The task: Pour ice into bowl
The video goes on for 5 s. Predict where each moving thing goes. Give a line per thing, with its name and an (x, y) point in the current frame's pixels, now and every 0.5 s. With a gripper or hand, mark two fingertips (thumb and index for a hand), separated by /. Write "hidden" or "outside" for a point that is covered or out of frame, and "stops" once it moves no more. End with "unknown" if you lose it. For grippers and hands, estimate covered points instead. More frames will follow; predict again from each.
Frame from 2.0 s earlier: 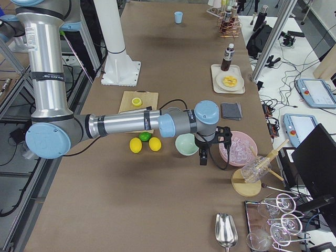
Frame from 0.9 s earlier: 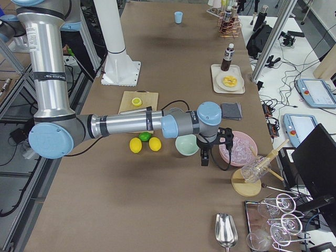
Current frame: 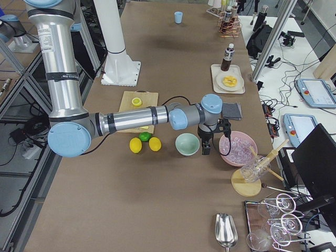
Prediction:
light green bowl: (187, 144) (187, 144) (187, 144) (187, 144) (187, 144) (187, 144) (187, 144) (187, 144) (185, 143) (185, 140) (187, 129)
robot's left gripper: outside (190, 5)/(197, 8) (186, 10)/(193, 13) (181, 8)/(189, 12) (178, 10)/(186, 14) (174, 13)/(182, 17) (172, 15)/(180, 20) (171, 16)/(178, 21) (172, 18)/(180, 21) stops
robot's right gripper: (202, 139)/(204, 154) (200, 138)/(203, 152) (198, 141)/(202, 155) (195, 144)/(201, 158) (191, 146)/(196, 160) (189, 145)/(194, 158) (188, 146)/(192, 158) (187, 152)/(188, 156) (186, 154)/(187, 155) (187, 150)/(188, 151) (190, 138)/(191, 139)

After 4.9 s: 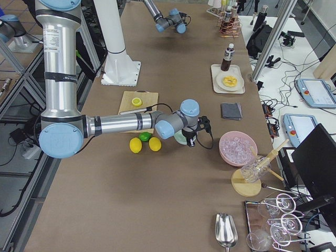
light green bowl: (185, 135) (190, 115) (196, 95) (200, 75) (196, 66) (192, 58) (189, 56) (187, 59) (186, 60) (189, 61) (190, 62)
robot's left gripper: (174, 19)/(182, 21) (174, 18)/(183, 20) (174, 18)/(182, 20) (173, 16)/(181, 18) (175, 16)/(182, 17) (177, 16)/(183, 17) (182, 16)/(189, 18) (185, 17)/(192, 19) (186, 17)/(193, 19) (187, 18)/(193, 19) (188, 19)/(196, 21)
robot's right gripper: (189, 143)/(189, 144) (197, 123)/(197, 123) (202, 98)/(203, 99) (202, 81)/(202, 82) (195, 68)/(195, 69) (193, 62)/(193, 62) (189, 61)/(189, 61) (186, 64)/(186, 64) (187, 65)/(187, 65) (191, 64)/(191, 69) (198, 59)/(198, 67)

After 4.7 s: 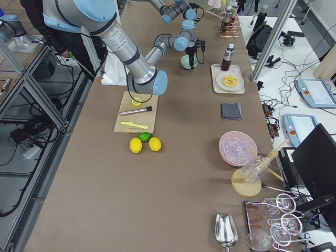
light blue cup: hidden hidden (193, 26) (191, 31) (192, 38) (192, 45) (190, 50) (191, 53) (192, 56) stops
robot's left gripper: (187, 18)/(194, 20) (189, 19)/(196, 21) (190, 24)/(197, 26) (187, 29)/(195, 31) (189, 37)/(196, 38) (189, 44)/(197, 45) (187, 50)/(195, 51) (187, 60)/(195, 60) stops
robot's right gripper: (192, 63)/(192, 68) (203, 59)/(205, 67) (211, 78)/(215, 88) (209, 109)/(212, 122) (201, 132)/(203, 148) (197, 149)/(199, 166) (197, 153)/(198, 170) stops

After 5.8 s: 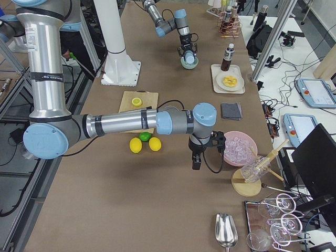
light blue cup: (190, 58) (191, 57) (190, 50) (190, 38) (190, 25) (190, 11) (190, 12) (189, 14) (189, 17) stops
robot's left gripper: (185, 61)/(194, 59) (187, 60)/(196, 58) (186, 55)/(194, 53) (187, 33)/(196, 32) (189, 20)/(197, 20) (186, 9)/(193, 11) (183, 4)/(189, 6) (183, 4)/(189, 6) (183, 8)/(189, 10) (183, 13)/(189, 14) (183, 14)/(190, 16)
robot's right gripper: (194, 151)/(195, 168) (195, 150)/(195, 167) (196, 150)/(197, 167) (197, 149)/(198, 166) (198, 148)/(199, 165) (204, 133)/(203, 149) (207, 108)/(205, 120) (200, 87)/(199, 96) (193, 69)/(192, 77) (191, 62)/(191, 69) (193, 61)/(192, 69)

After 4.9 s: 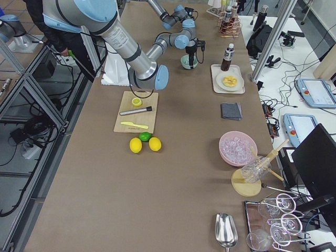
light green bowl: (190, 62) (190, 62) (190, 62) (191, 61) (198, 68) (204, 75) (207, 89) (203, 116) (200, 142) (196, 159) (191, 169)
clear ice cubes: (189, 64) (189, 64) (189, 63) (191, 62) (197, 69) (202, 76) (205, 90) (202, 117) (198, 143) hidden hidden
human hand: (69, 52)/(67, 56) (70, 48)/(67, 51) (71, 44)/(68, 48) stops
robot's left gripper: (183, 14)/(189, 15) (182, 14)/(190, 16) (182, 13)/(191, 15) (183, 11)/(191, 14) (187, 3)/(196, 8) outside/(202, 1) outside outside outside outside outside
robot's right gripper: (193, 61)/(192, 68) (192, 63)/(192, 70) (190, 66)/(190, 68) (191, 66)/(191, 66) (199, 65)/(199, 65) (209, 73)/(209, 73) (211, 97)/(212, 97) (209, 124)/(209, 125) (204, 152)/(205, 153) (200, 173)/(201, 173) (197, 181)/(197, 182)

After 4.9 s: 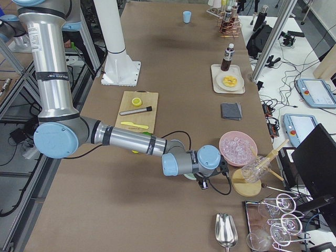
light green bowl: (193, 167) (187, 173) (184, 177) (184, 180) stops
human hand: (71, 44)/(68, 47) (71, 44)/(68, 47) (71, 44)/(68, 47) (71, 44)/(68, 47) (71, 44)/(68, 47) (71, 44)/(68, 47) (71, 44)/(68, 47) (71, 44)/(68, 47) (71, 43)/(68, 47) (68, 41)/(65, 45) (66, 39)/(64, 43)
robot's left gripper: outside outside/(190, 2) stops
robot's right gripper: (198, 179)/(198, 180) (193, 185)/(193, 186) (188, 188)/(189, 189) (187, 185)/(190, 194) (189, 177)/(194, 192) (195, 156)/(199, 174) (199, 135)/(201, 152) (199, 133)/(200, 150) (200, 142)/(201, 160) (199, 145)/(199, 163) (197, 149)/(197, 167)

